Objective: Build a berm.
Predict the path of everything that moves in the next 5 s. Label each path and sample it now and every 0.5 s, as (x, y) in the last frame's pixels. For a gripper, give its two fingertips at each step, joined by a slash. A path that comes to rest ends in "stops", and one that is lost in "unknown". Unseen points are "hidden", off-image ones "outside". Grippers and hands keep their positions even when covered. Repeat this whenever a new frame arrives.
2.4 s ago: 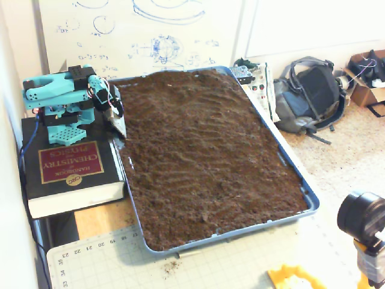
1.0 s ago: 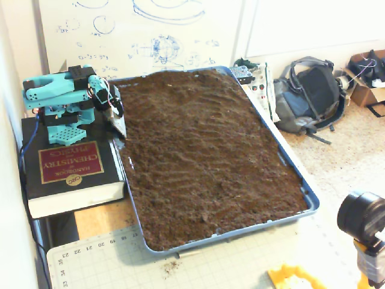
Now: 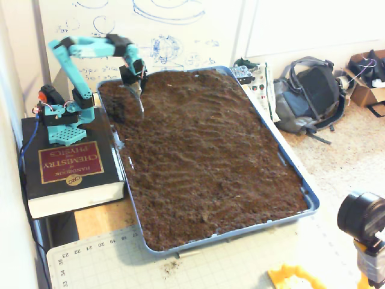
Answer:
scoop gripper: (143, 117)/(136, 98) (135, 120)/(124, 102) (132, 124)/(120, 104) (136, 126)/(126, 106) (139, 127)/(130, 108) (146, 124)/(137, 105) (167, 113)/(158, 96) (164, 104)/(156, 87) (154, 120)/(144, 101) (144, 135)/(133, 116) (150, 131)/(140, 112)

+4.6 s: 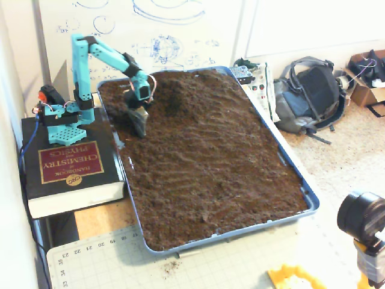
scoop gripper: (143, 138)/(131, 119) (152, 130)/(143, 110) (162, 121)/(155, 101) (161, 124)/(154, 104) (144, 145)/(136, 124) (147, 152)/(139, 131) (163, 150)/(155, 129) (179, 148)/(171, 127) (165, 139)/(158, 120) (148, 146)/(140, 125) (155, 150)/(147, 129)

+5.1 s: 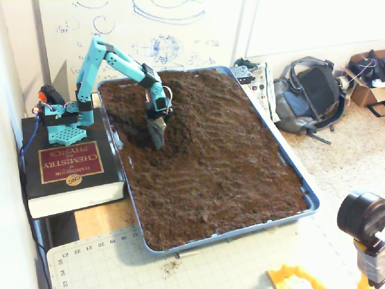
scoop gripper: (158, 151)/(149, 130) (171, 140)/(161, 120) (163, 131)/(152, 111) (142, 131)/(130, 110) (141, 148)/(127, 128) (154, 145)/(144, 125) (167, 138)/(155, 120) (164, 127)/(155, 111) (155, 116)/(146, 99) (145, 125)/(131, 108) (149, 127)/(136, 110)

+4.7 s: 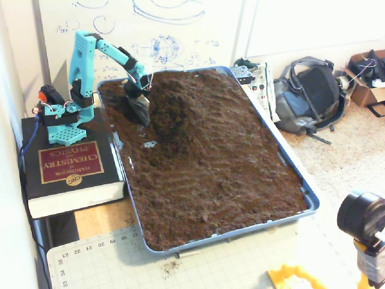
scoop gripper: (147, 127)/(133, 110) (150, 127)/(139, 110) (153, 127)/(144, 110) (155, 127)/(148, 110) (170, 113)/(162, 98) (182, 97)/(172, 84) (209, 69)/(198, 61) (227, 99)/(215, 85) (230, 109)/(217, 92) (225, 111)/(213, 95) (212, 112)/(202, 96)

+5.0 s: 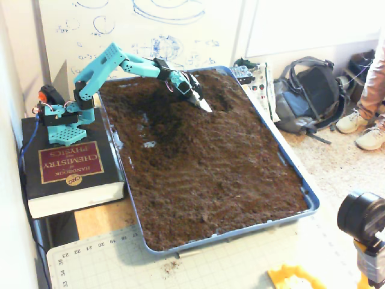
scoop gripper: (212, 112)/(202, 96) (203, 113)/(193, 97) (199, 111)/(191, 94) (203, 108)/(195, 90) (213, 113)/(206, 94) (203, 111)/(196, 93) (193, 108)/(185, 92) (190, 103)/(183, 88) (220, 94)/(212, 75) (247, 116)/(237, 91) (241, 133)/(230, 110)

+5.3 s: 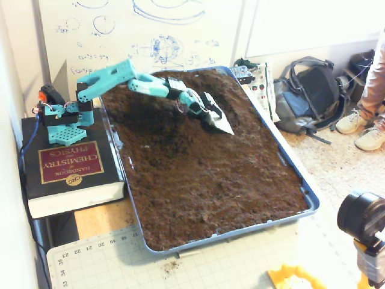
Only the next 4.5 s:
scoop gripper: (234, 134)/(223, 113) (213, 126)/(203, 108) (202, 126)/(193, 108) (203, 120)/(193, 102) (227, 103)/(217, 83) (247, 116)/(236, 93) (240, 155)/(233, 129) (231, 165)/(227, 137) (225, 162)/(222, 134) (218, 159)/(217, 132)

